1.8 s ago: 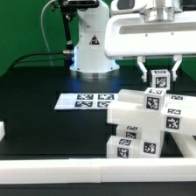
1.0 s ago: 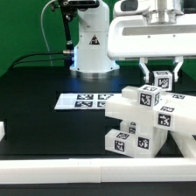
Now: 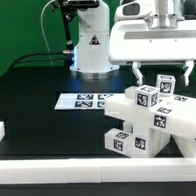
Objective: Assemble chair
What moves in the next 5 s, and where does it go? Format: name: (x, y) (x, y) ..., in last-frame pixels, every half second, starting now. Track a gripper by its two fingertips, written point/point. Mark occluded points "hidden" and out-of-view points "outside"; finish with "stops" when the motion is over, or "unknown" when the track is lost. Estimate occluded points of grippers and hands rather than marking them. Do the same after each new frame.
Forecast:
gripper: (149, 86)/(179, 85) (144, 82)/(180, 82) (142, 82)/(179, 84) (153, 87)/(177, 88) (158, 86)/(173, 88) (161, 86)/(173, 89) (153, 84)/(184, 90) (151, 86)/(188, 87) (150, 87)/(181, 82) (157, 85)/(174, 84) (156, 84)/(172, 85)

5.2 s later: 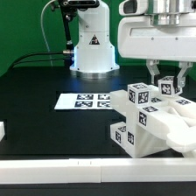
white chair assembly: (154, 119) (154, 119) (154, 119) (154, 119) (154, 119) (154, 118) (155, 118) (158, 118) stops
white cube nut with tags: (169, 87) (170, 87) (172, 88) (173, 88) (173, 88) (172, 88) (172, 89) (174, 89) (175, 89) stops
gripper: (161, 84)/(175, 86) (163, 84)/(173, 86) (162, 84)/(177, 87) (159, 85)/(194, 87) (154, 89)/(191, 88) (161, 91)/(182, 90) (165, 90)/(180, 92) (169, 90)/(181, 93) (170, 91)/(181, 93) (157, 88)/(193, 91) (159, 90)/(193, 89)

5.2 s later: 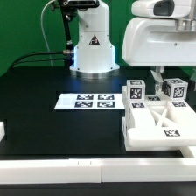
gripper: (163, 90)/(191, 89) (169, 90)/(185, 91) (170, 89)/(185, 92) (171, 89)/(181, 92) (170, 88)/(183, 95) (162, 87)/outside (159, 90)/outside (163, 91)/(191, 92) (169, 91)/(185, 93) (171, 91)/(184, 94) (176, 92)/(180, 95)

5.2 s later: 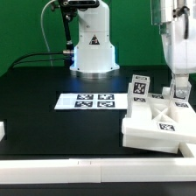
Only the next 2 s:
white chair assembly: (158, 117) (158, 123) (157, 123) (152, 120) (148, 119)
white cube nut with tags: (180, 91) (175, 92) (174, 92) (167, 90) (162, 88)
gripper: (180, 92)/(182, 95) (181, 92)/(183, 97) (180, 91)/(183, 98) (167, 91)/(171, 96) (161, 93)/(167, 98)

